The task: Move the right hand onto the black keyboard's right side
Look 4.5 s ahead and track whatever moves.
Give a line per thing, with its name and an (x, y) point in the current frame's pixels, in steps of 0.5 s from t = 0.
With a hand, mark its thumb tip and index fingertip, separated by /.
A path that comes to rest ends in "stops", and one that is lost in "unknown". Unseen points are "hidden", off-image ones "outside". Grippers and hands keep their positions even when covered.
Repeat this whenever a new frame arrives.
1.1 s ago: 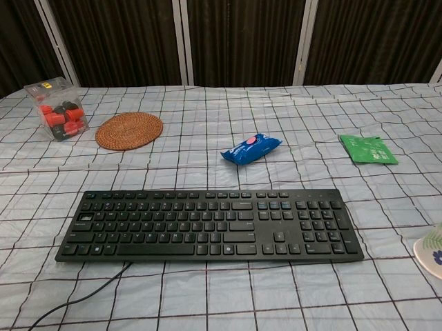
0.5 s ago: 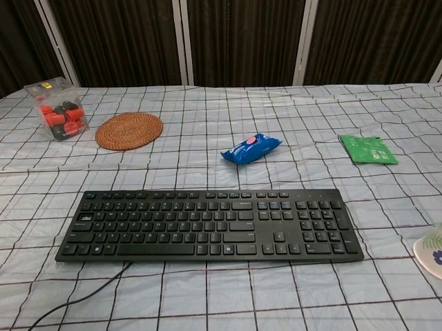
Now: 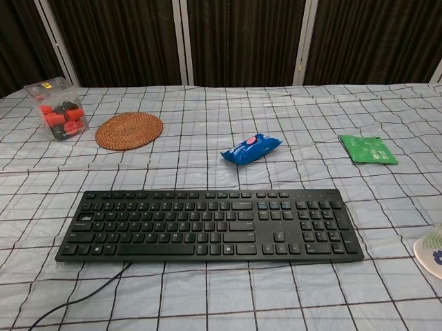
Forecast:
right robot hand: outside (441, 181)/(389, 130) (363, 207)/(318, 169) (350, 230)/(314, 197) (339, 238)/(308, 206) (334, 242)/(306, 210) (330, 247)/(302, 215) (326, 250)/(300, 217) (336, 210)/(310, 169) (352, 156)/(325, 101)

